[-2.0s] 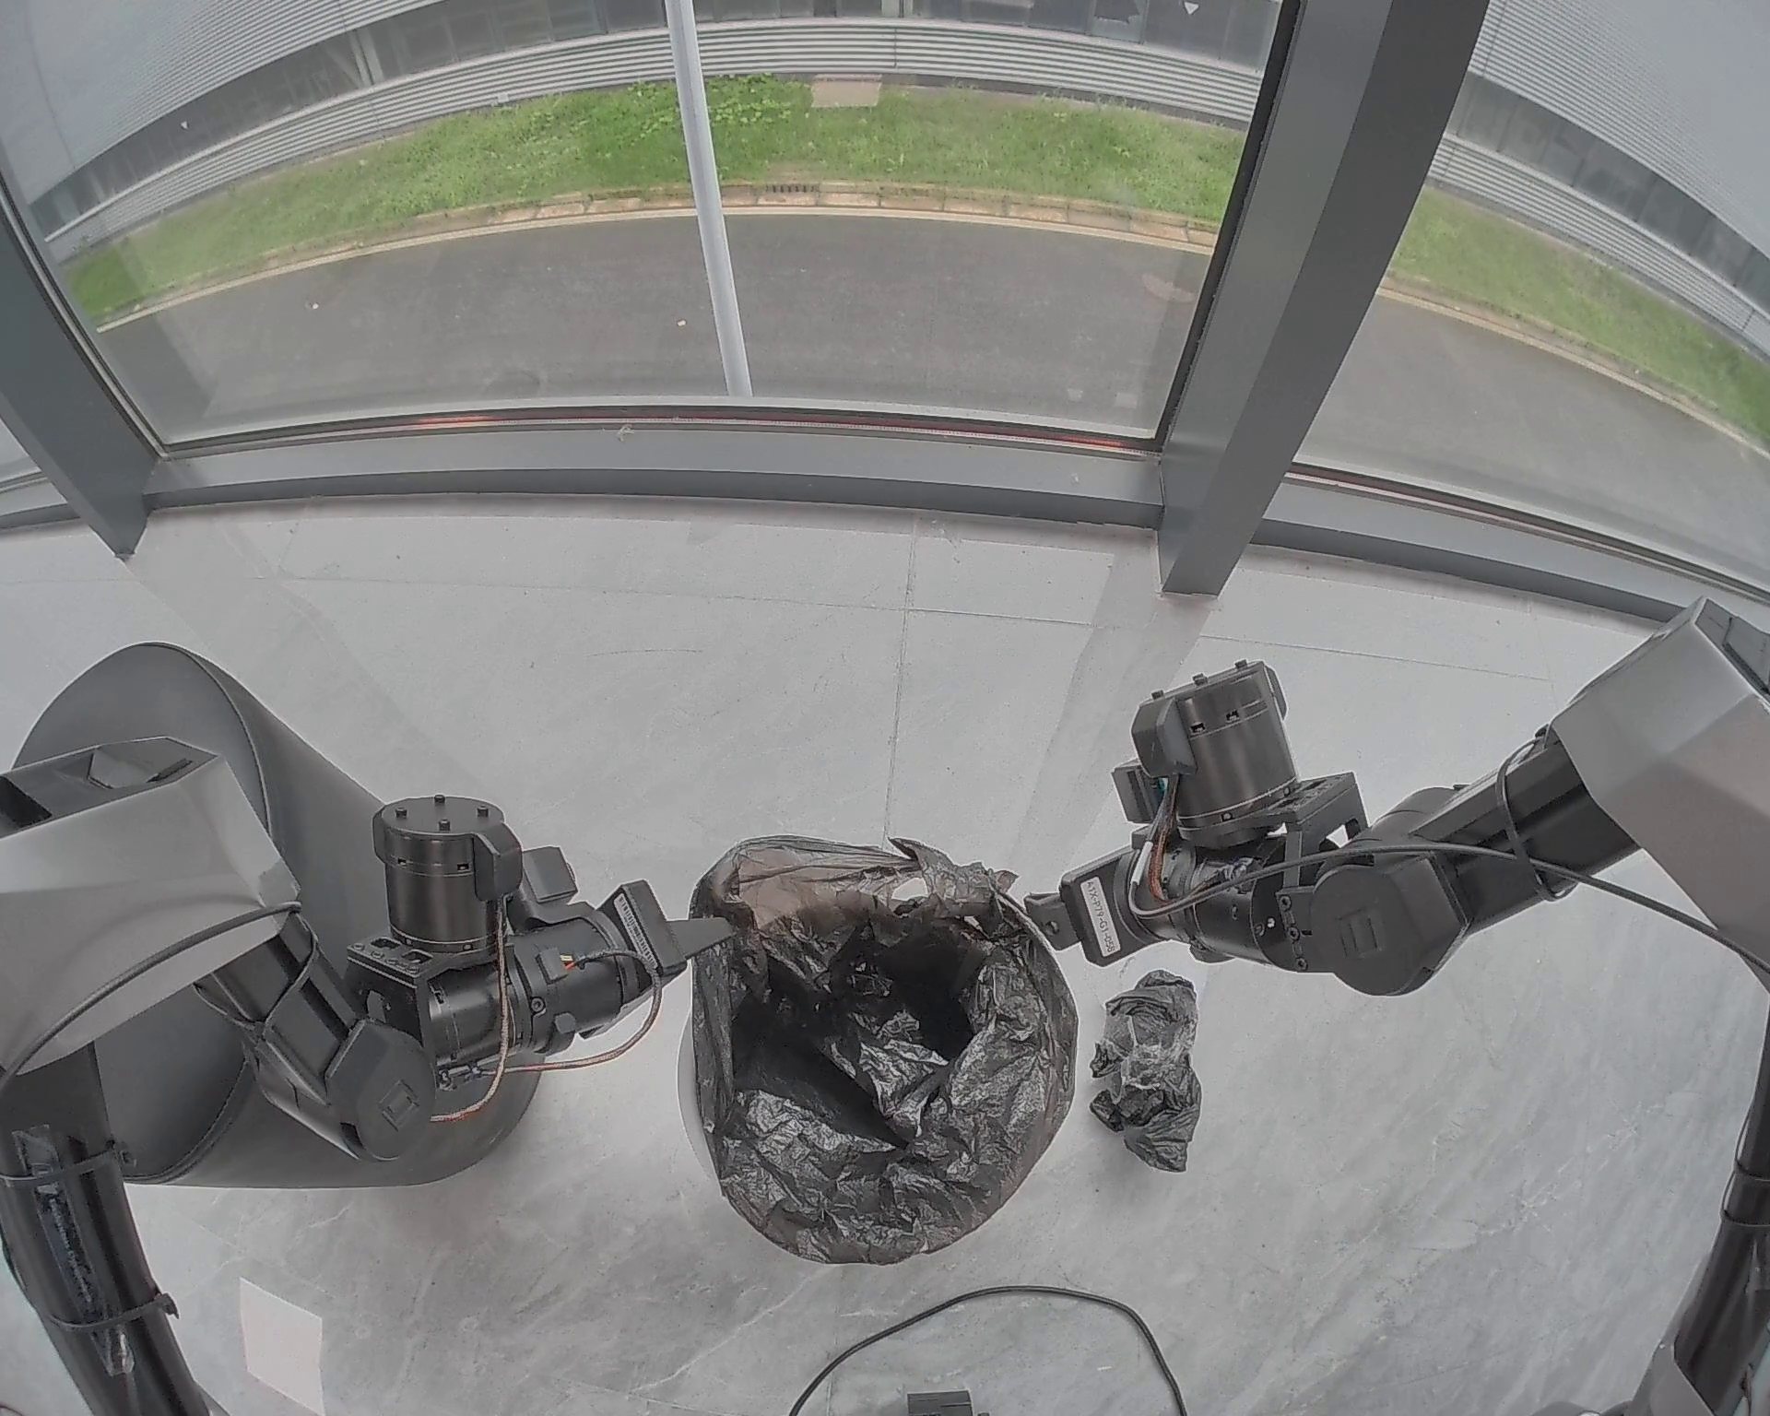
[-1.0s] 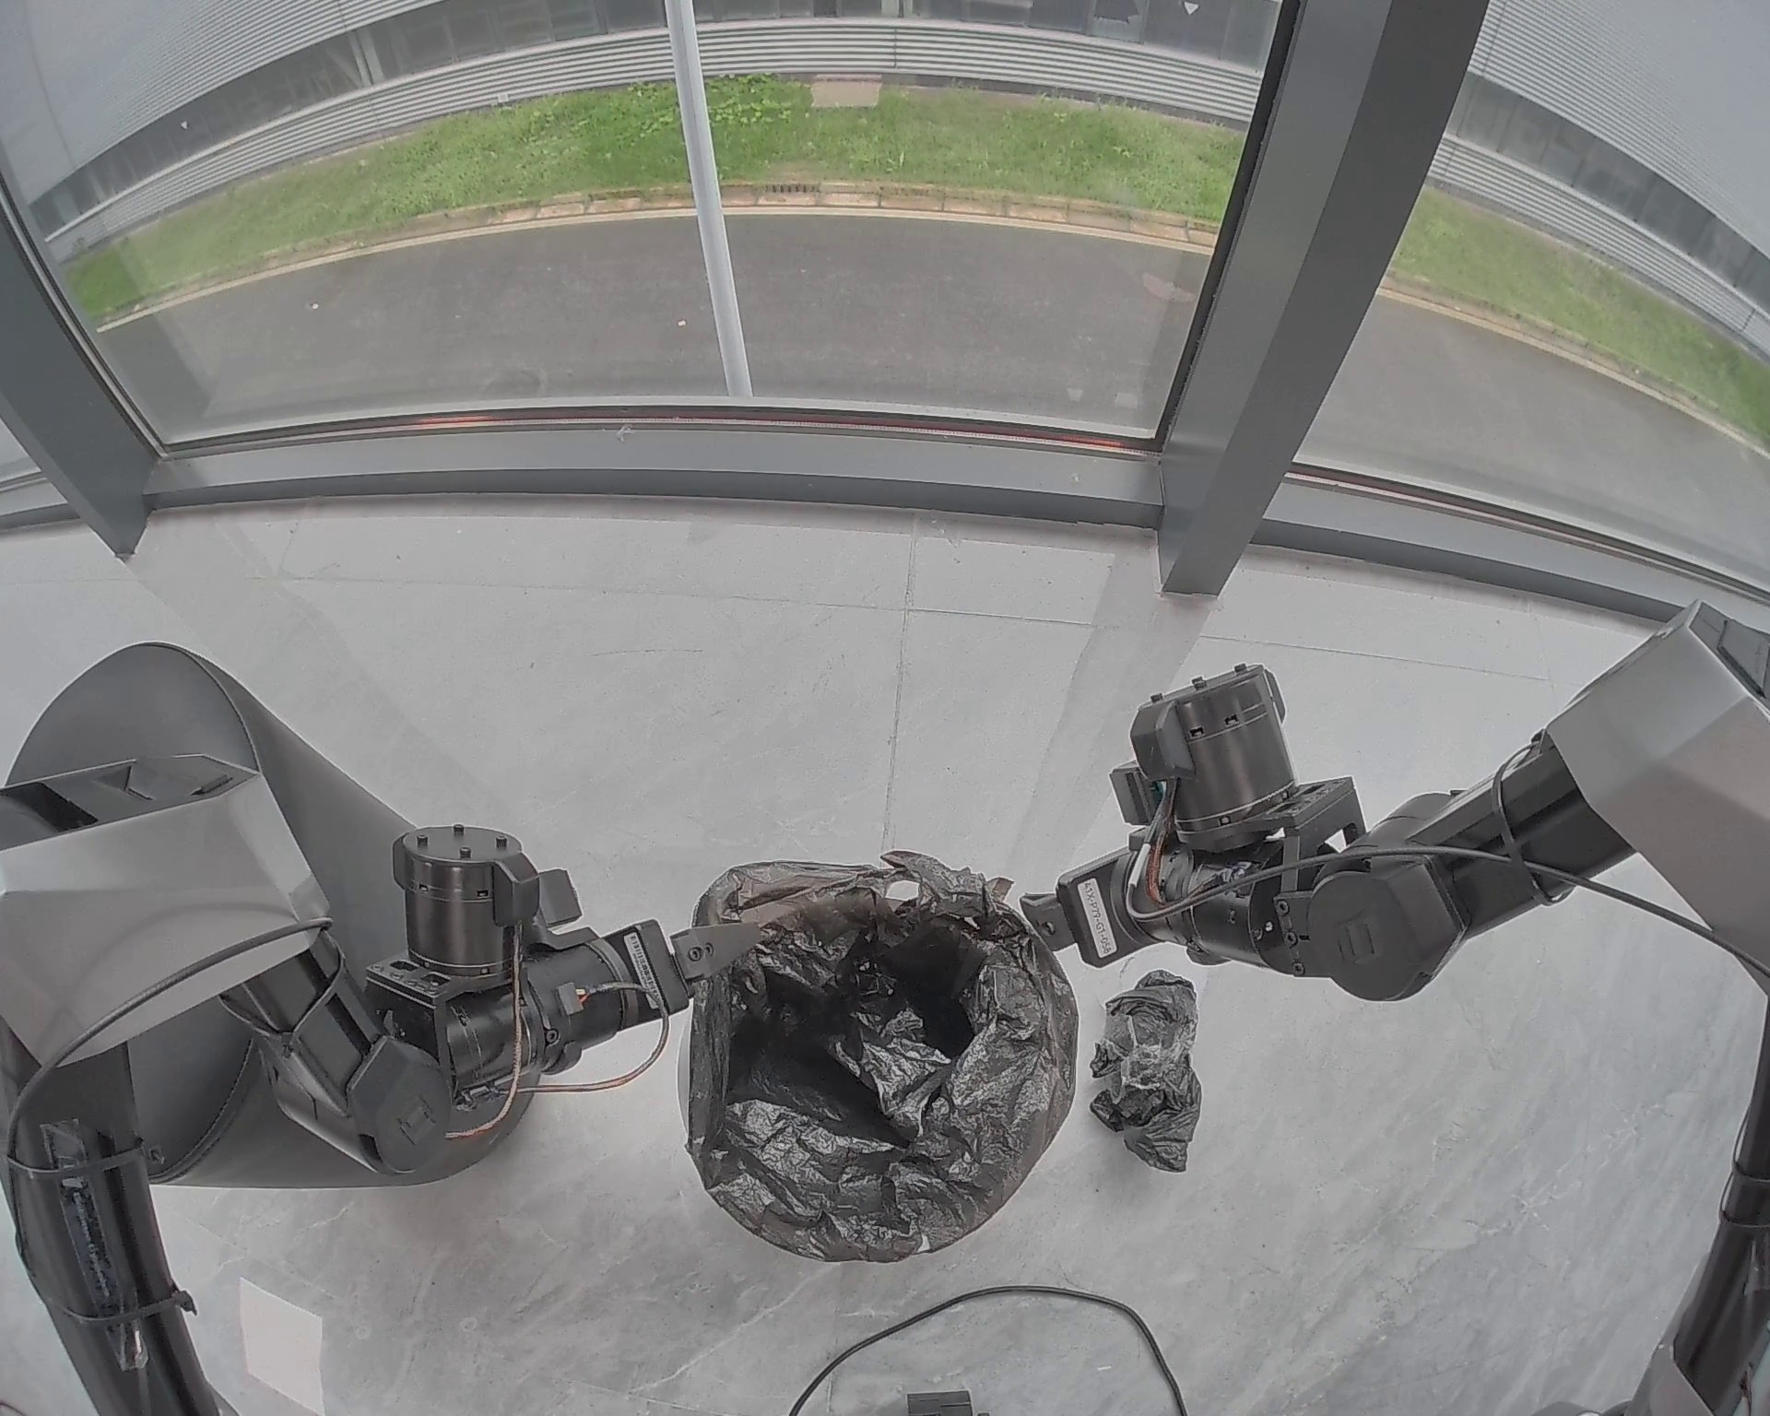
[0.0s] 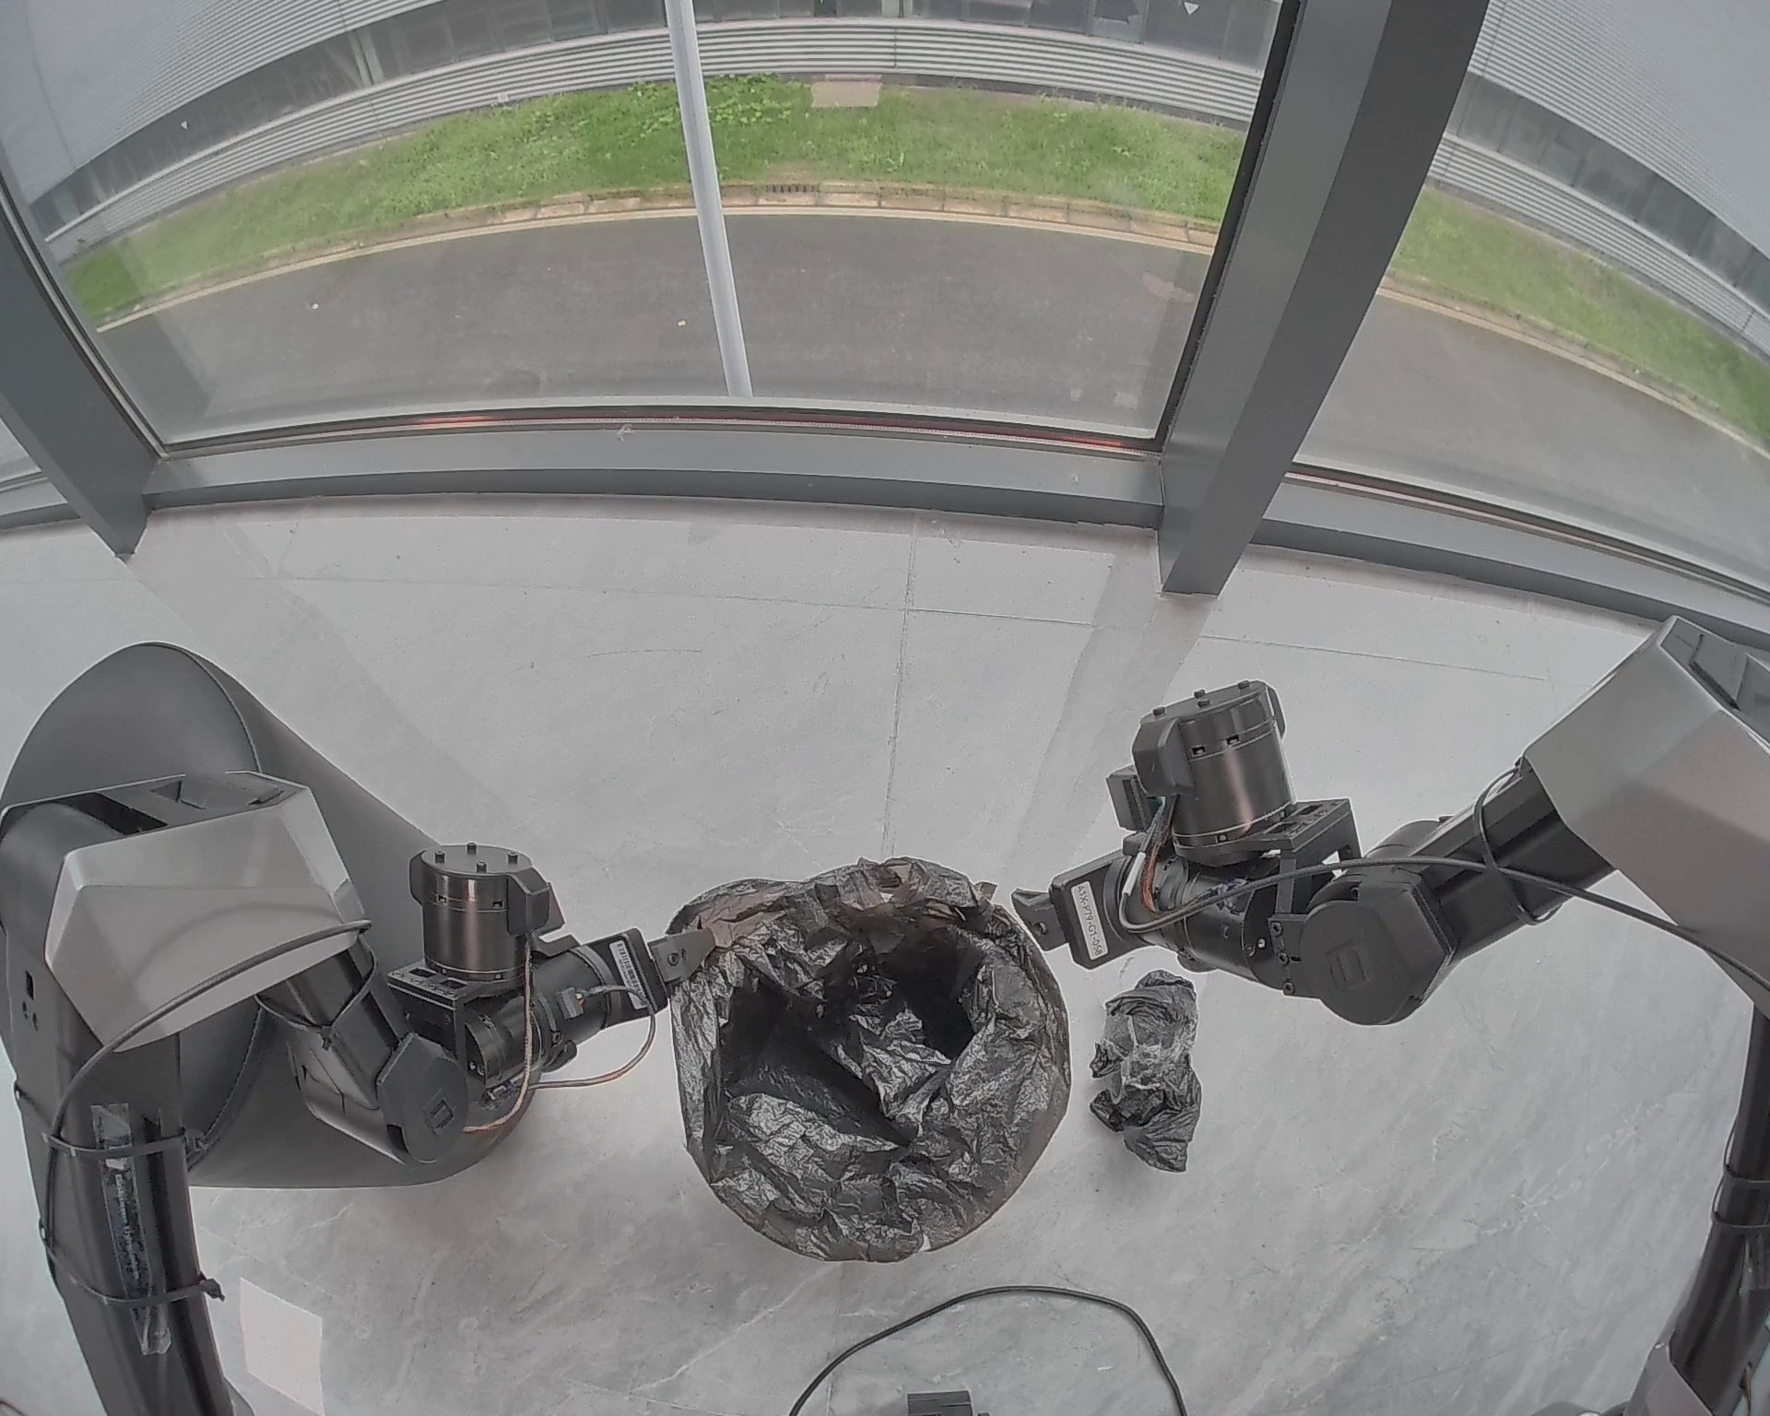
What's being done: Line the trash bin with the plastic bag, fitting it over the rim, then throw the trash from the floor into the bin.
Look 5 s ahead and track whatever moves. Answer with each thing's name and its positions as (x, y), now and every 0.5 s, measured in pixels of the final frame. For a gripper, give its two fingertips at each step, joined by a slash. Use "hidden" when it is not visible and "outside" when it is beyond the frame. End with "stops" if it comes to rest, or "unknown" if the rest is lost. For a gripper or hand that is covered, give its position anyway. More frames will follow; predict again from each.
robot's left gripper: (605, 984)/(709, 954) (620, 1007)/(724, 980) (620, 1001)/(724, 973) (619, 940)/(733, 911) (615, 928)/(730, 898) (614, 930)/(728, 900) (617, 937)/(731, 908) (619, 941)/(732, 912) stops
robot's right gripper: (1026, 895)/(1157, 840) (1025, 900)/(1156, 845) (1022, 881)/(1156, 836) (1082, 886)/(1211, 868) (1083, 928)/(1200, 910) (1103, 945)/(1213, 924) (1110, 942)/(1214, 914) (1097, 981)/(1201, 955) (1079, 964)/(1181, 940) (1092, 946)/(1191, 927) (1094, 959)/(1192, 940)

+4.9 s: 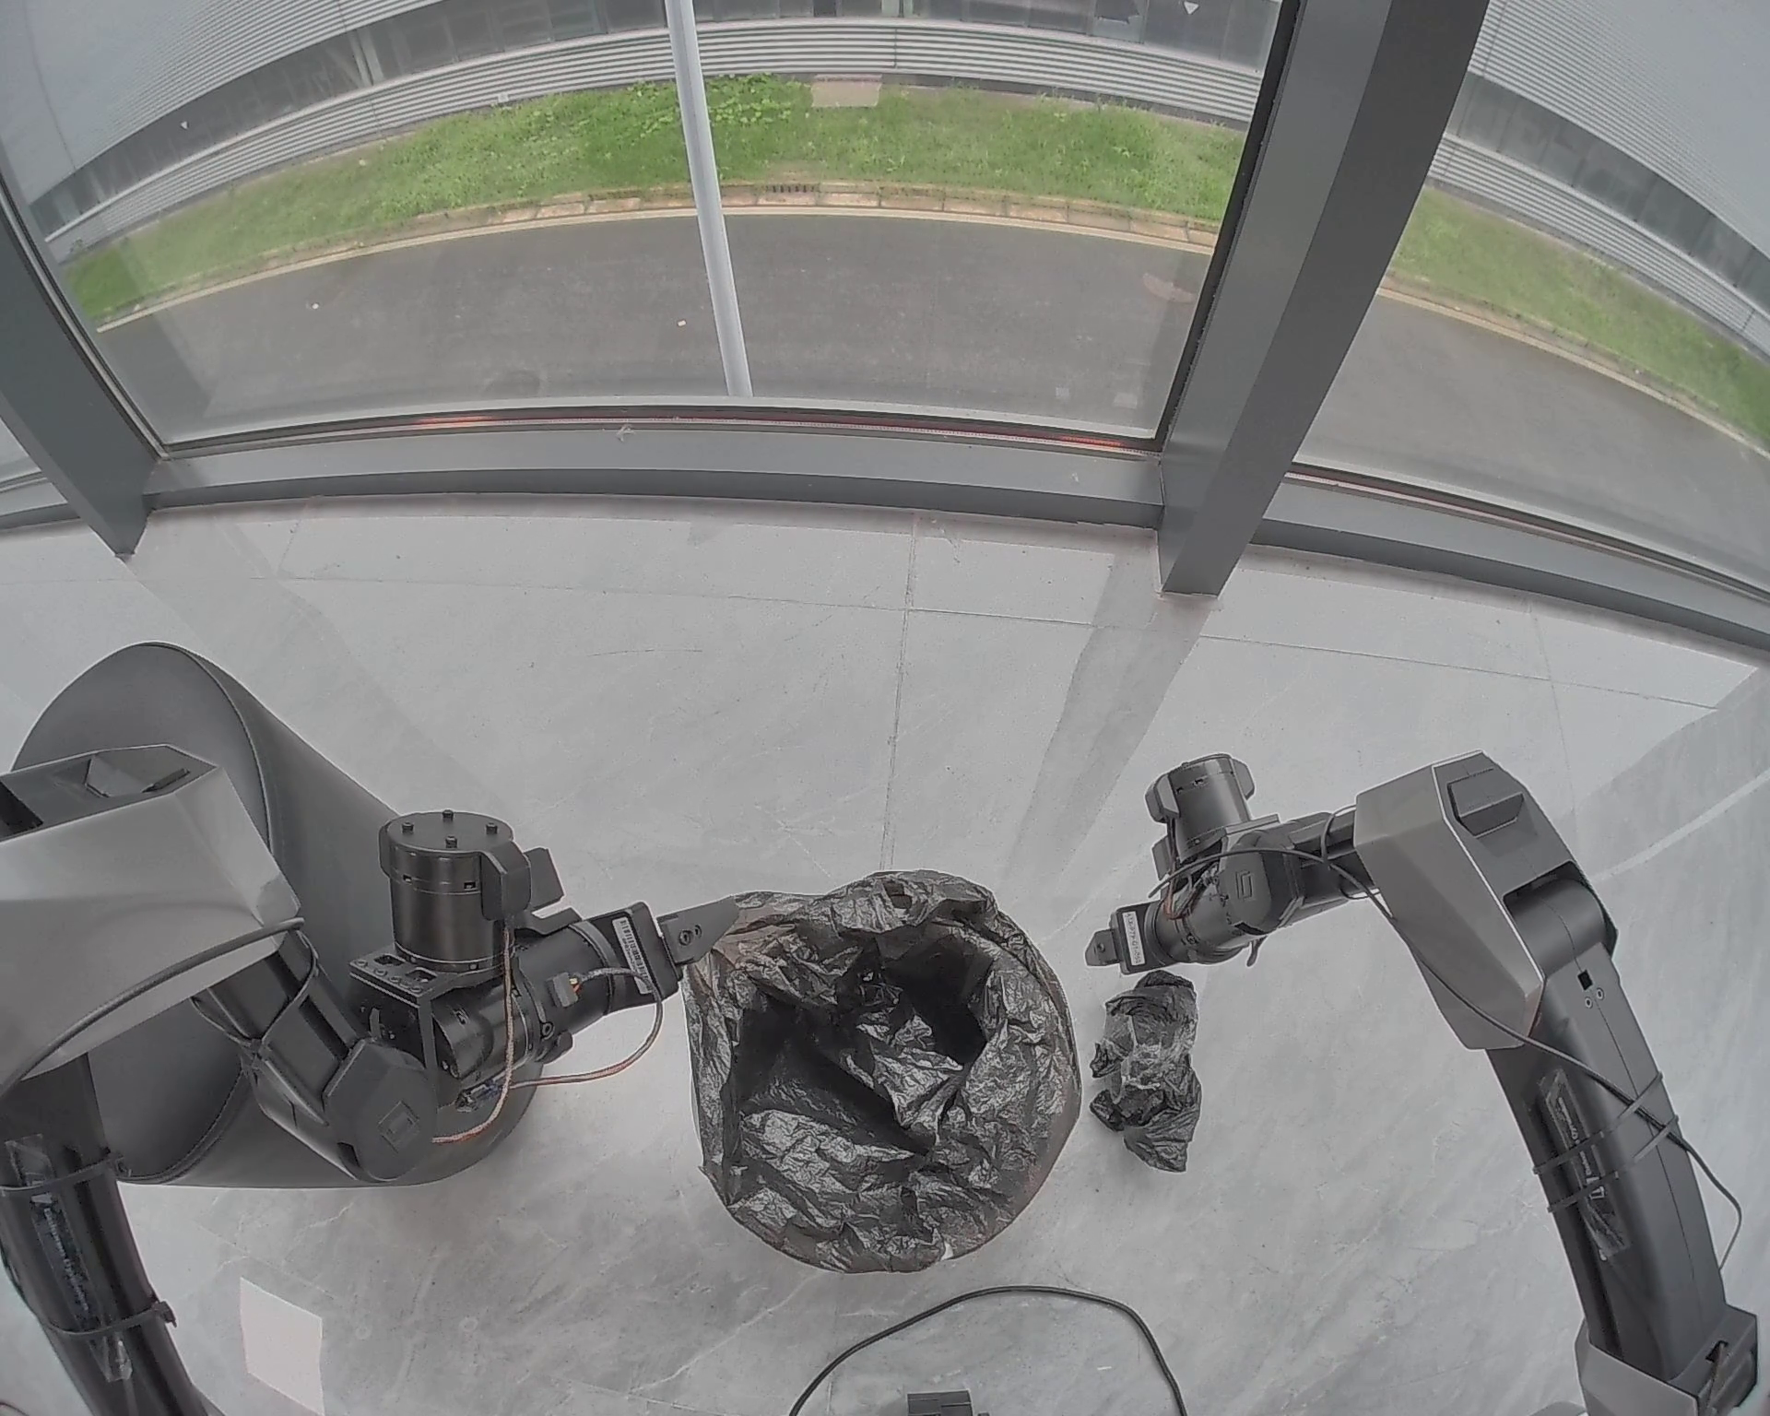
crumpled black and white trash bundle: (1148, 1068) (1145, 1072) (1140, 1084) (1140, 1092) (1139, 1093) (1137, 1098) (1137, 1112) (1157, 1170) (1190, 1186) (1184, 1041) (1153, 844)
robot's left gripper: (621, 954)/(733, 925) (619, 955)/(730, 926) (615, 952)/(726, 921) (615, 952)/(725, 921) (614, 952)/(724, 921) (613, 952)/(724, 921) (613, 953)/(724, 923) (615, 948)/(725, 918) (615, 950)/(725, 920) (614, 946)/(725, 916) (603, 920)/(716, 888)
robot's right gripper: (1094, 956)/(1192, 937) (1099, 969)/(1190, 949) (1145, 962)/(1149, 961) (1144, 966)/(1174, 959) (1113, 990)/(1211, 960) (1124, 1061)/(1220, 1022) (1117, 1110)/(1213, 1073) (1121, 1202)/(1183, 1182) (1193, 1237)/(1202, 1233) (1206, 1082)/(1215, 1079) (1149, 890)/(1160, 884)

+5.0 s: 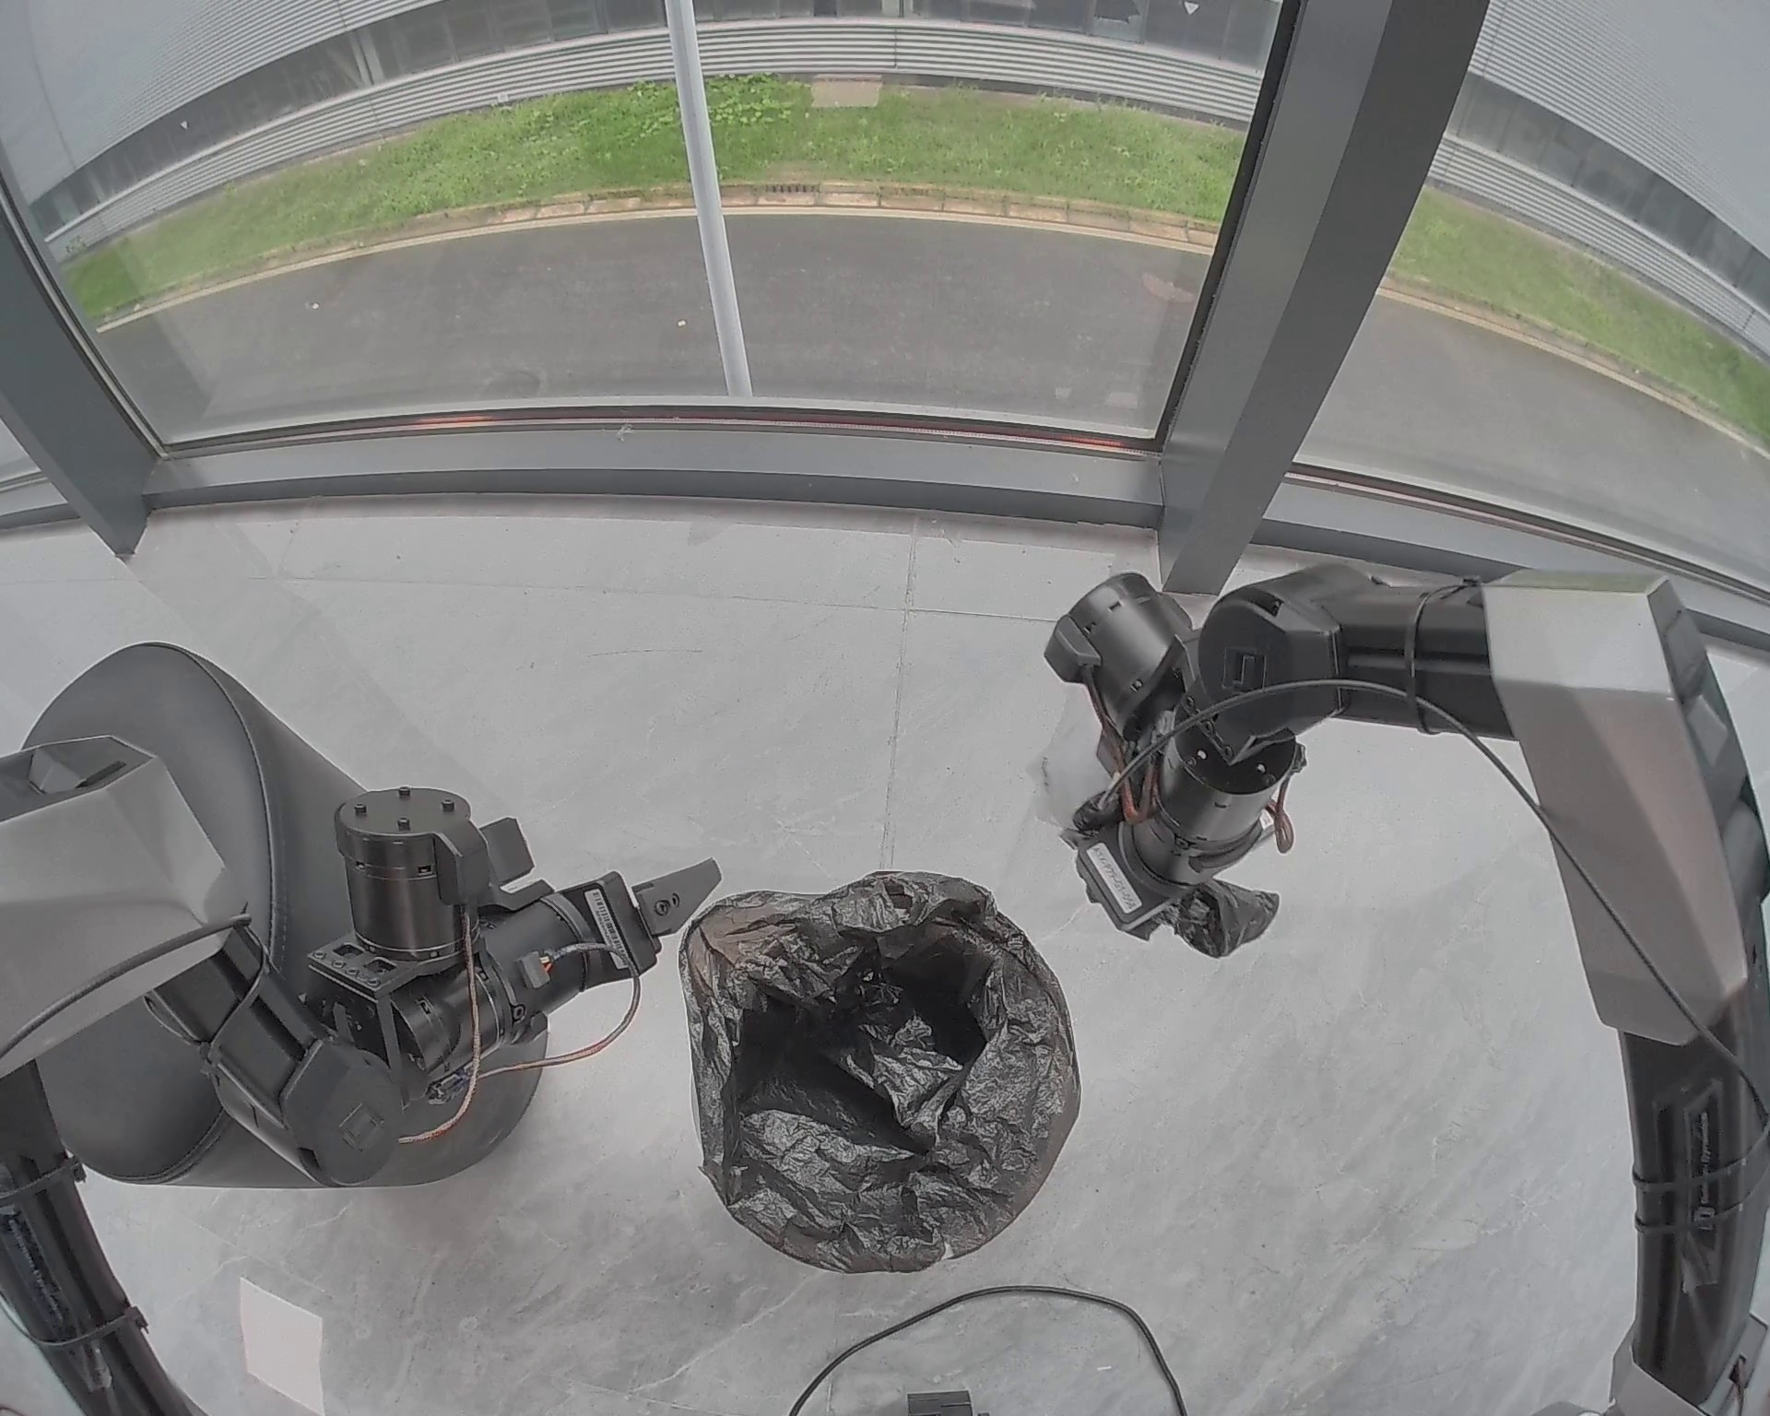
crumpled black and white trash bundle: (1153, 844) (902, 832) (1012, 899) (987, 928) (962, 957) (928, 996) (906, 1013) (904, 999) stops
robot's left gripper: (603, 920)/(716, 888) (591, 889)/(707, 857) (585, 869)/(702, 836) (582, 867)/(699, 833) (584, 874)/(701, 841) (585, 877)/(702, 844) (585, 878)/(702, 845) (586, 881)/(703, 848) (590, 890)/(707, 858) stops
robot's right gripper: (1149, 890)/(1160, 884) (951, 879)/(964, 866) (993, 887)/(1010, 884) (1003, 917)/(1018, 917) (934, 995)/(948, 995) (909, 1046)/(923, 1045) (848, 1062)/(971, 1050) (903, 1076)/(1063, 1020) (1306, 1086)/(1435, 983) (1206, 788)/(1337, 722) (999, 671)/(1148, 623)

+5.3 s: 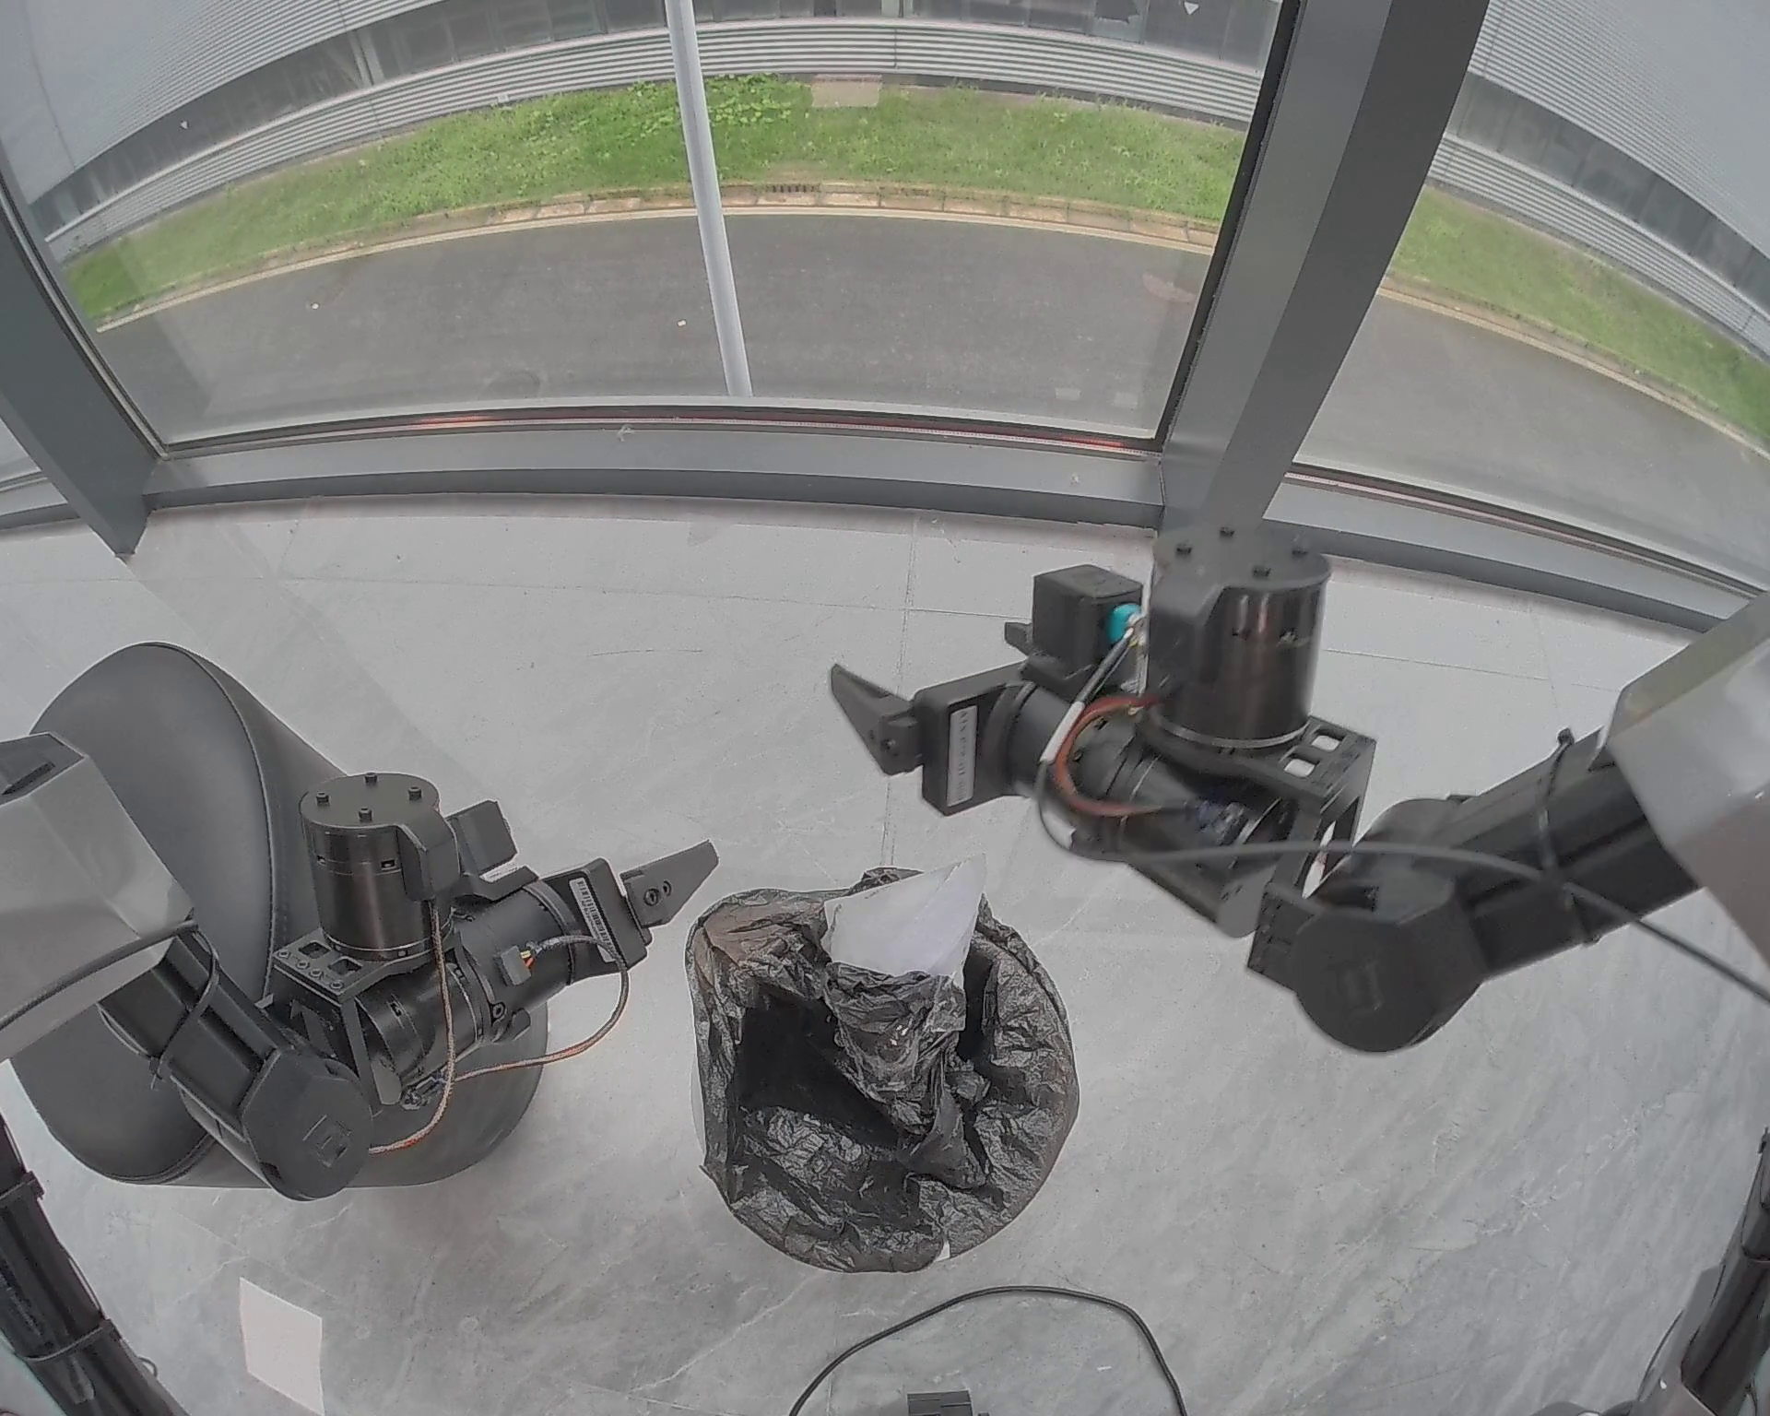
crumpled black and white trash bundle: (904, 996) (904, 996) (903, 1007) (902, 1019) (904, 1032) (916, 1050) stops
robot's left gripper: (596, 902)/(713, 872) (598, 908)/(715, 878) (600, 911)/(716, 881) (603, 908)/(718, 878) (604, 910)/(719, 880) (604, 911)/(720, 882) (606, 915)/(721, 886) (605, 913)/(721, 884) (608, 913)/(724, 885) (551, 890)/(682, 861) (304, 851)/(443, 825)
robot's right gripper: (838, 676)/(1002, 636) (739, 957)/(895, 929) (758, 968)/(908, 946) (763, 981)/(904, 961) (755, 1003)/(889, 984) (778, 1019)/(906, 1001) (791, 1023)/(916, 1008) (793, 1008)/(920, 998) (794, 1016)/(942, 1011) (1104, 769)/(1243, 819) (1543, 624)/(1634, 709)

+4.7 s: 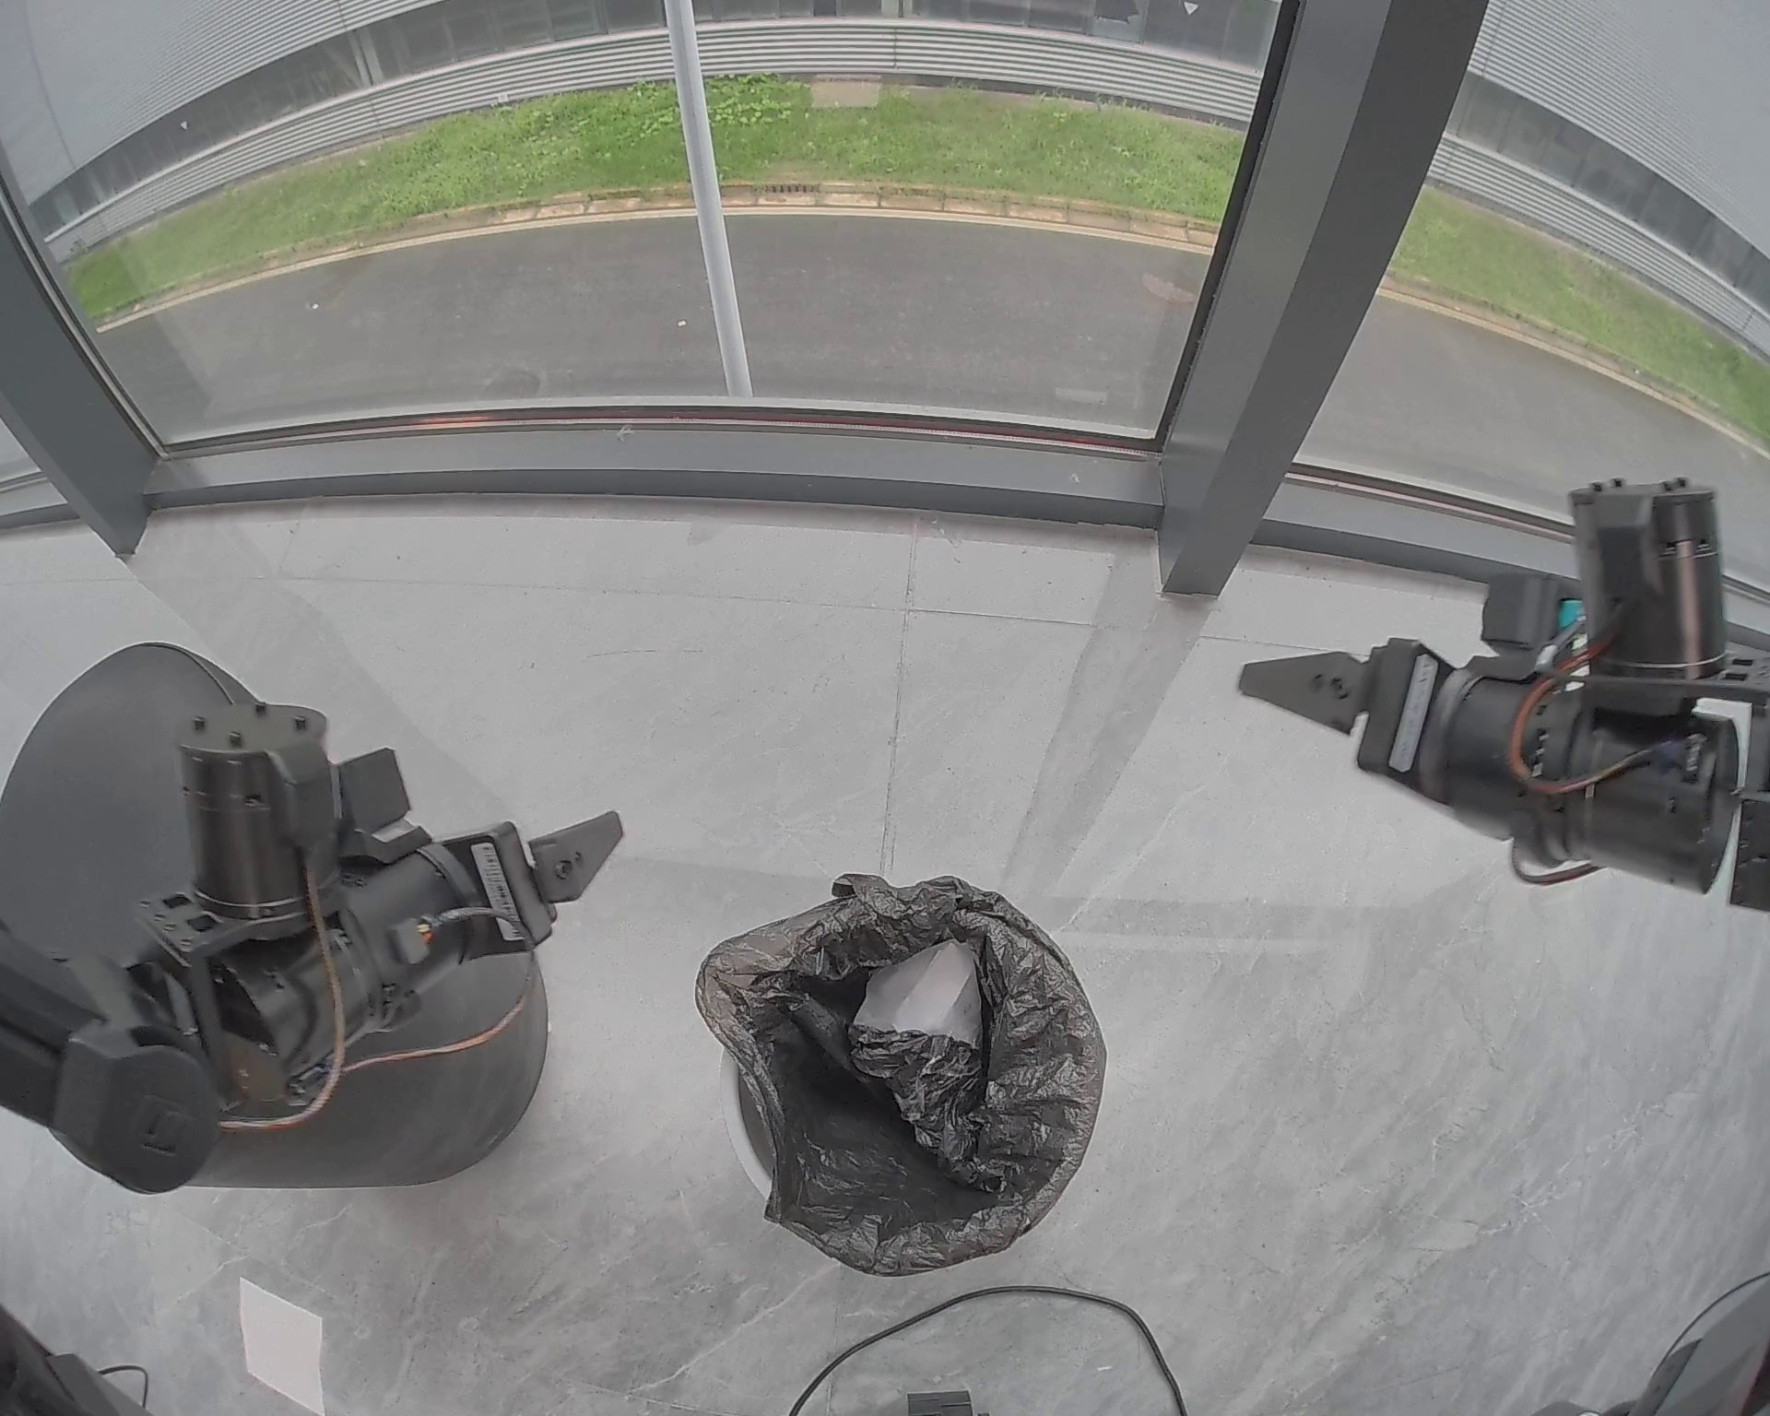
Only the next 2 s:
robot's left gripper: (478, 869)/(619, 843) (189, 884)/(309, 863) (51, 1094)/(120, 1123) (49, 1229)/(113, 1297) (69, 1245)/(162, 1304)
robot's right gripper: (1263, 677)/(1386, 746) (1711, 670)/outside outside outside (1757, 1123)/outside

